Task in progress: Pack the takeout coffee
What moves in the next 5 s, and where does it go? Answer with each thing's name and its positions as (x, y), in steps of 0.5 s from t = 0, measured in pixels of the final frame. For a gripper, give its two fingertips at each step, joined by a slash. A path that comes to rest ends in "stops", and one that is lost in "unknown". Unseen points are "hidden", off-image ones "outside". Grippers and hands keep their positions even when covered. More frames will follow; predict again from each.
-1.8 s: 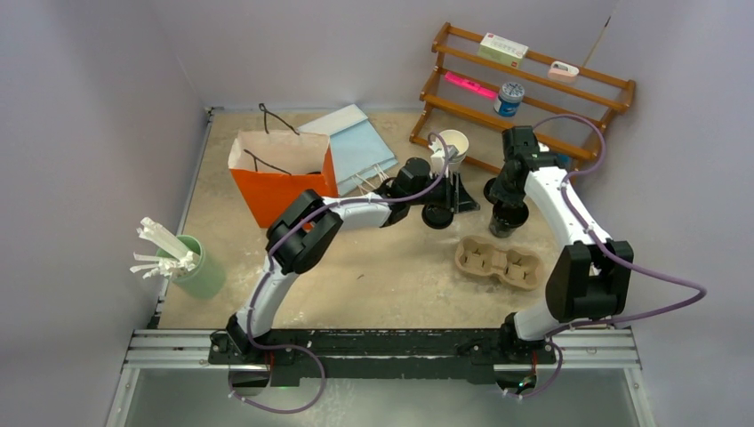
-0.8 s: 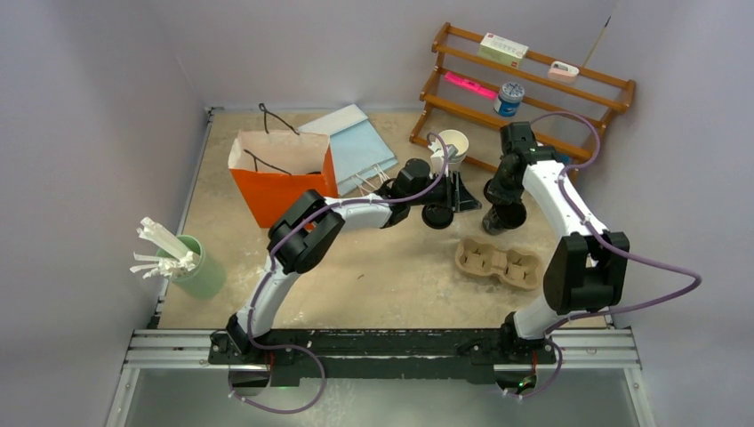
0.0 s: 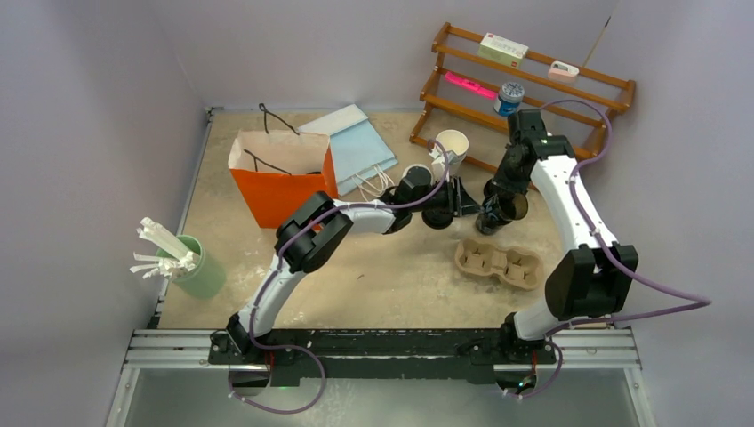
dark coffee cup: (503, 211) (515, 189) (461, 214) (417, 236) (398, 245) stops
robot's left gripper: (476, 209)/(483, 210) (463, 202)/(470, 204) (396, 184)/(415, 190) (299, 213)/(336, 214) (285, 224)/(324, 225) (304, 232)/(340, 238) (323, 230)/(355, 241) stops
robot's right gripper: (501, 192)/(501, 192) (509, 172)/(509, 172) (444, 195)/(444, 195) (399, 225)/(399, 225) (379, 242)/(386, 239) (376, 227)/(402, 221) (417, 210)/(450, 210) (420, 204)/(451, 205) (423, 207)/(449, 208) stops

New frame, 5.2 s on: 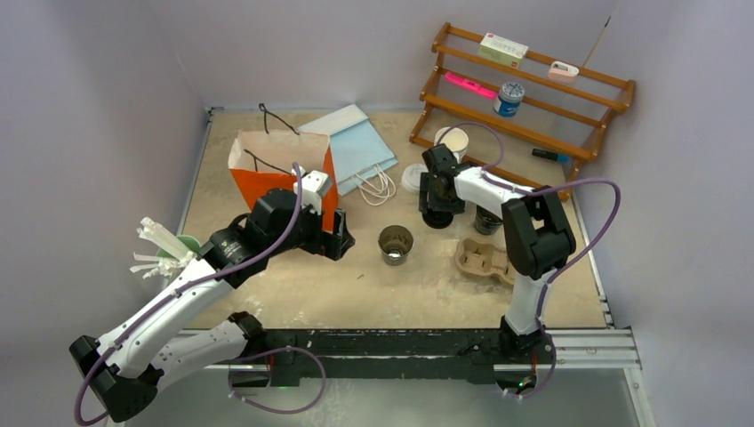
black cup lid: (437, 216) (439, 201) (398, 240) stops
robot's left gripper: (321, 226)/(353, 240) (325, 233)/(357, 245) (331, 233)/(361, 241) stops
robot's right gripper: (428, 211)/(451, 211) (427, 195)/(453, 195) (388, 236)/(413, 229) (385, 243)/(410, 234) stops

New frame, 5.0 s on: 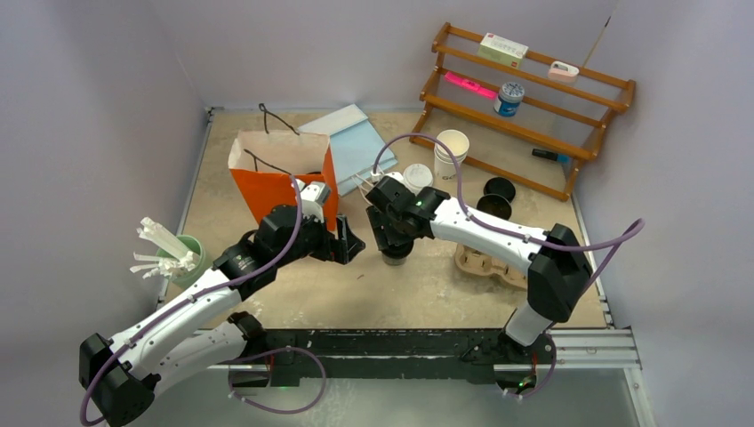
orange paper bag: (284, 179) (284, 179) (284, 179) (284, 179) (284, 178) (284, 170) (285, 166) stops
robot's left gripper: (334, 235)/(363, 244) (337, 237)/(364, 245) (346, 244)/(367, 246) (357, 251)/(372, 249) (359, 243)/(372, 236) (366, 231)/(379, 224) (373, 231)/(381, 226) stops

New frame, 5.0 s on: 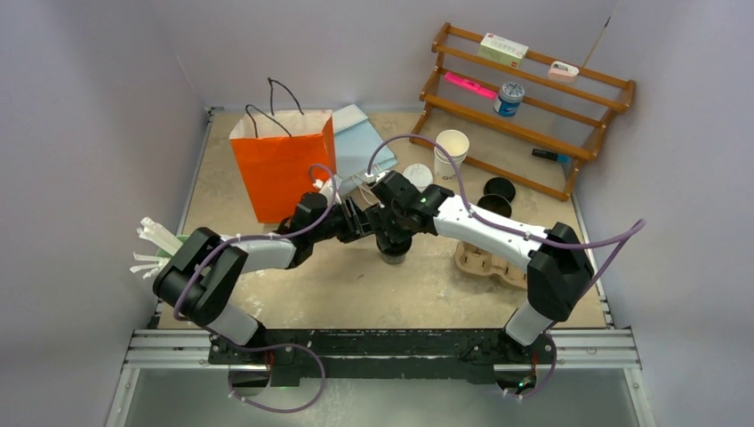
orange paper bag: (285, 164) (283, 171) (281, 174) (280, 176) (281, 176) (283, 178) stops
robot's left gripper: (372, 233)/(380, 229) (371, 230)/(381, 228) (372, 231)/(381, 229) (372, 231)/(381, 229) (373, 231)/(382, 229) (362, 237)/(374, 235) (348, 253)/(360, 250) (362, 277)/(376, 272) (367, 264)/(380, 258) (372, 261)/(384, 254) (375, 261)/(386, 253)

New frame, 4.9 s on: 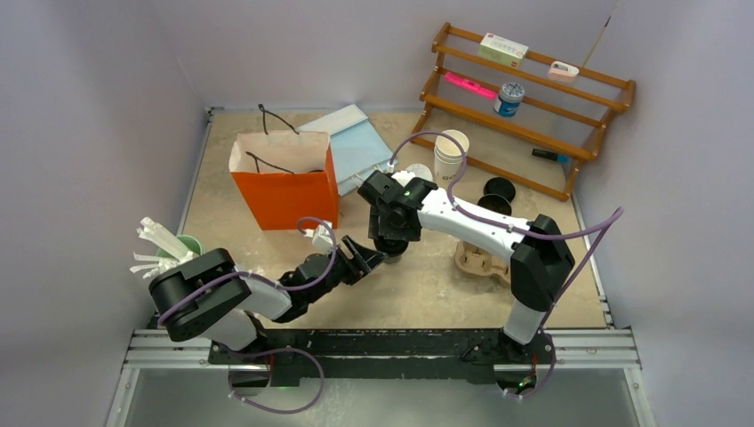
robot's left gripper: (374, 261)/(386, 254) (378, 260)/(388, 252) (378, 263)/(387, 253) (378, 263)/(389, 253) (351, 271)/(368, 260) (340, 258)/(355, 246) (355, 236)/(368, 224) (360, 236)/(369, 228) (362, 234)/(372, 225) stops
robot's right gripper: (379, 241)/(405, 243) (380, 241)/(405, 243) (379, 243)/(405, 243) (379, 243)/(404, 242) (380, 241)/(404, 234) (380, 247)/(398, 231) stops

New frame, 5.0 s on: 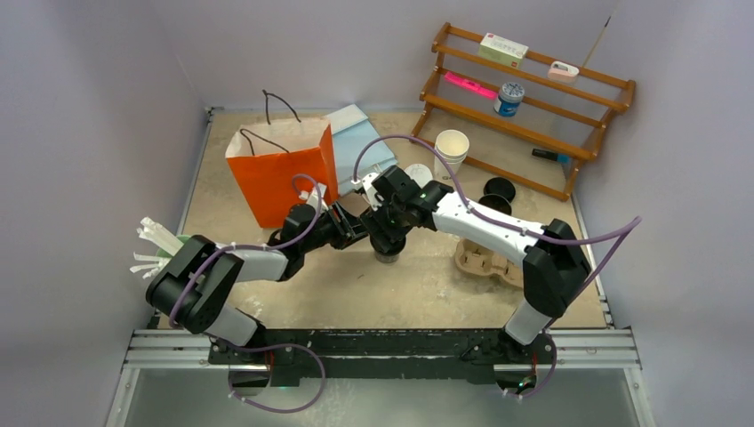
dark coffee cup: (388, 244) (388, 244) (388, 244) (390, 245) (402, 250) (409, 242) (405, 236) (403, 229) (404, 217) (410, 200) (410, 193)
black cup lid: (388, 242) (388, 242) (388, 242) (390, 243) (402, 247) (409, 238) (406, 233) (404, 226) (405, 214) (411, 199) (411, 192)
orange paper bag: (283, 171) (284, 169) (285, 164) (285, 165) (285, 177) (287, 179) (287, 179) (287, 179) (290, 185) (305, 224) (309, 235)
robot's left gripper: (367, 233)/(373, 228) (368, 234)/(374, 229) (368, 237)/(375, 230) (360, 238)/(374, 229) (336, 250)/(356, 241) (301, 186)/(328, 175) (253, 170)/(285, 139) (246, 169)/(270, 142) (287, 158)/(288, 157) (312, 188)/(314, 186) (282, 212)/(311, 193)
robot's right gripper: (379, 247)/(396, 230) (379, 247)/(396, 230) (379, 247)/(396, 231) (380, 246)/(398, 230) (392, 248)/(414, 237) (396, 235)/(419, 225) (394, 233)/(417, 221) (389, 228)/(412, 216) (393, 214)/(417, 203) (398, 192)/(423, 182) (401, 192)/(427, 182)

